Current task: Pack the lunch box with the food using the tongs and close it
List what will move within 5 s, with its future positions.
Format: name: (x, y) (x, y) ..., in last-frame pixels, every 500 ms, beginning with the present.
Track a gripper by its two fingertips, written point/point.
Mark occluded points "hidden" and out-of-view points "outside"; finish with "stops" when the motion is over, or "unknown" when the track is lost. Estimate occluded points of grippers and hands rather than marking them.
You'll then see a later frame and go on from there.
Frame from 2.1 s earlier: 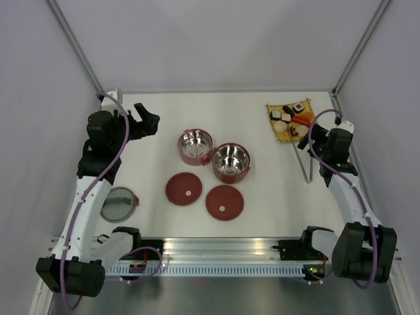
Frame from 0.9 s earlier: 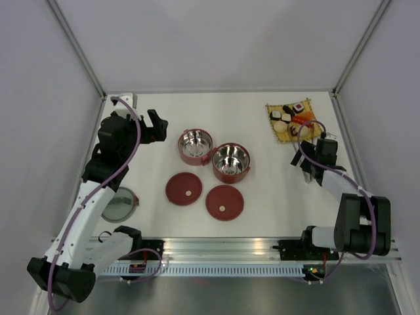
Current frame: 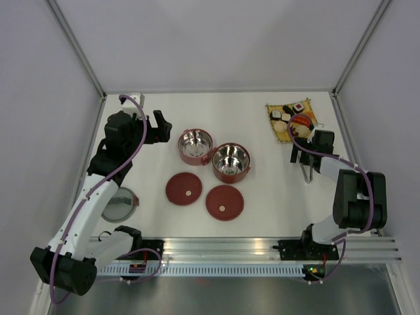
robot's right gripper: (293, 157)/(313, 159) (294, 157)/(312, 159) (293, 156)/(310, 157) (292, 155)/(308, 155) (295, 156)/(306, 157) (296, 146)/(308, 146) (298, 143)/(308, 143) (295, 147)/(309, 148) (292, 148)/(312, 151) (293, 153)/(312, 160) (292, 150)/(309, 155)

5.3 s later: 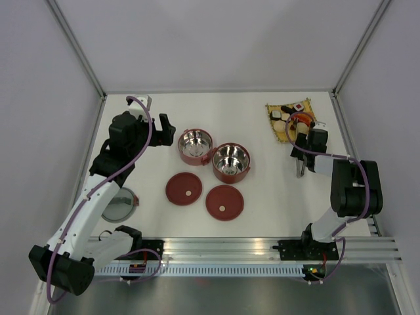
metal tongs: (301, 149) (301, 146) (305, 136) (306, 133) (252, 126) (215, 148) (213, 150) (213, 150) (212, 150) (211, 149) (218, 138)
round beige bun: (301, 128) (302, 127) hidden hidden (236, 111) (198, 133) (198, 136) (200, 137) (200, 138) (200, 142) (200, 146)
robot's left gripper: (151, 126)/(174, 128) (151, 126)/(174, 128) (150, 126)/(173, 128) (150, 125)/(173, 128) (145, 125)/(169, 126) (129, 128)/(154, 125) stops
robot's right gripper: (294, 151)/(306, 154) (296, 151)/(304, 152) (300, 142)/(307, 143) (301, 138)/(308, 140) (248, 132)/(254, 130) (214, 153)/(219, 150) (213, 156)/(217, 153) (211, 157)/(215, 154) (209, 158)/(217, 154) (207, 157)/(217, 152) (208, 152)/(217, 148)

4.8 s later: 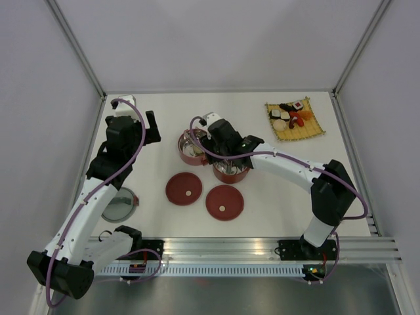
metal tongs: (211, 148) (227, 127) (280, 122) (282, 124) (283, 129) (283, 131) (281, 127) (267, 127) (208, 149) (206, 151) (205, 152)
round beige bun: (280, 125) (280, 125) hidden hidden hidden hidden hidden (259, 115) (188, 136) (188, 139) (188, 143)
robot's right gripper: (207, 156)/(216, 151) (225, 132)/(234, 129) (278, 128)/(288, 129) (278, 131)/(289, 133) (278, 137)/(290, 139) (279, 139)/(290, 140) (280, 141)/(287, 141) (265, 124)/(272, 124) (206, 155)/(211, 152) (204, 160)/(209, 157) (202, 159)/(213, 154)

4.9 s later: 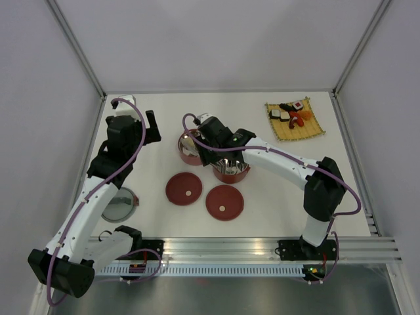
metal tongs: (205, 152) (215, 145) (262, 114) (287, 110) (284, 113) (281, 116) (281, 118) (282, 118) (282, 118) (286, 114) (270, 121)
white sushi piece with black wrap: (275, 114) (275, 114) hidden (275, 114) (275, 114) (274, 114) (274, 114) (274, 114) (274, 114) (277, 112) (260, 115)
robot's right gripper: (202, 160)/(212, 155) (205, 154)/(216, 149) (264, 116)/(276, 116) (281, 115)/(292, 117) (278, 116)/(289, 117) (278, 121)/(288, 122) (279, 123)/(288, 123) (279, 126)/(286, 126) (280, 123)/(285, 123) (286, 118)/(291, 119) (272, 124)/(278, 123)

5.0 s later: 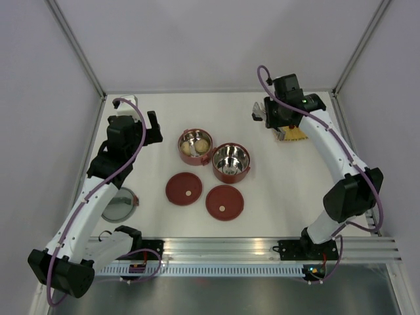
metal tongs: (268, 121) (258, 139) (248, 156) (243, 161) (244, 151) (263, 136) (291, 118) (290, 114) (289, 114) (289, 118) (289, 122)
white sushi piece with black wrap: (258, 115) (245, 133) (233, 152) (227, 161) stops
robot's right gripper: (268, 125)/(274, 124) (253, 150)/(258, 149) (244, 169)/(249, 167) (241, 169)/(250, 167) (242, 163)/(250, 161) (266, 130)/(274, 130) (287, 125)/(294, 126) (286, 121)/(296, 121) (285, 122)/(296, 122) (285, 124)/(296, 124) (284, 129)/(295, 130)

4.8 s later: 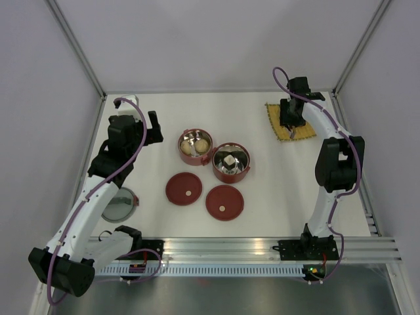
metal tongs: (289, 121) (288, 124) (288, 125) (286, 120) (267, 125) (251, 157) (248, 163) (246, 159) (258, 134) (287, 116) (303, 117)
white sushi piece with black wrap: hidden hidden hidden hidden (256, 111) (235, 145) (232, 161) (230, 170) stops
robot's right gripper: (284, 126)/(294, 126) (284, 130)/(294, 130) (284, 132)/(291, 131) (284, 126)/(291, 126) (263, 128)/(271, 127) (250, 165)/(258, 163) (247, 171)/(256, 168) (246, 169)/(254, 167) (248, 135)/(255, 134) (289, 122)/(296, 123) (296, 125)/(303, 126)

